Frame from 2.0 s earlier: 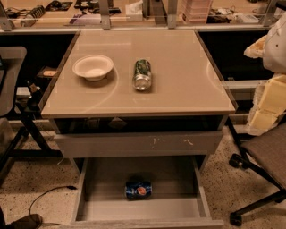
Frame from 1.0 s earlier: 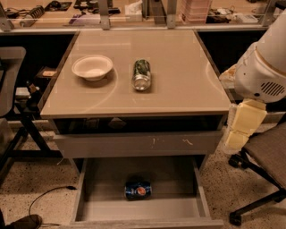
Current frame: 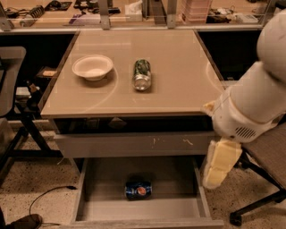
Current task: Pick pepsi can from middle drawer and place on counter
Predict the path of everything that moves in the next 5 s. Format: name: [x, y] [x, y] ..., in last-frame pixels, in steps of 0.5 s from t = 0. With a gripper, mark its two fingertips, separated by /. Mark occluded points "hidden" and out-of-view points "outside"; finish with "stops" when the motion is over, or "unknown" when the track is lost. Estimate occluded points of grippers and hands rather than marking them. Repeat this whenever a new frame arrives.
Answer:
robot gripper: [209, 186]/[202, 109] [200, 194]/[193, 119] [191, 213]/[183, 138] [167, 227]/[162, 159] [163, 227]/[159, 161] [151, 227]/[153, 166] [146, 223]/[151, 165] [141, 221]/[149, 165] [139, 216]/[150, 164] [135, 216]/[148, 167] [135, 212]/[149, 166]

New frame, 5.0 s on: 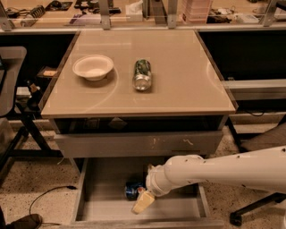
robot gripper: [135, 212]/[149, 166] [131, 211]/[146, 166] [130, 210]/[145, 166] [130, 209]/[145, 167] [131, 208]/[145, 168] [131, 209]/[145, 169] [130, 210]/[144, 171] [130, 205]/[141, 175] [130, 200]/[139, 178] [131, 197]/[137, 181] [130, 198]/[137, 182]

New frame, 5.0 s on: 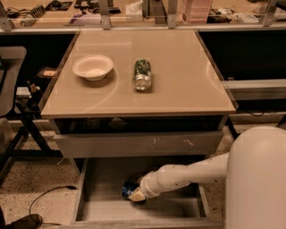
blue pepsi can: [135, 193] [140, 192] [148, 191] [157, 189] [164, 187] [170, 185] [177, 181] [187, 174] [197, 164] [200, 160] [206, 144]
robot gripper: [130, 198]/[137, 182] [134, 197]/[141, 181] [141, 196]/[148, 180] [149, 194]/[157, 178] [156, 192]/[164, 176] [162, 190]/[170, 173] [168, 186]/[178, 169] [178, 179]/[189, 161] [187, 170]/[199, 151] [189, 165]/[202, 147] [195, 150]/[208, 130]

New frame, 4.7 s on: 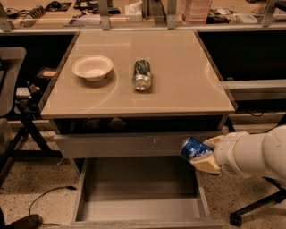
blue pepsi can: [202, 156] [208, 138] [209, 129] [206, 119] [201, 99] [196, 88] [196, 80] stops
robot gripper: [191, 161]/[203, 143] [197, 144]/[210, 124] [198, 134]/[211, 114] [195, 124]/[209, 105] [189, 105]/[205, 87] [185, 92]/[200, 76] [186, 85]/[200, 70] [186, 81]/[200, 67] [185, 83]/[198, 69] stops

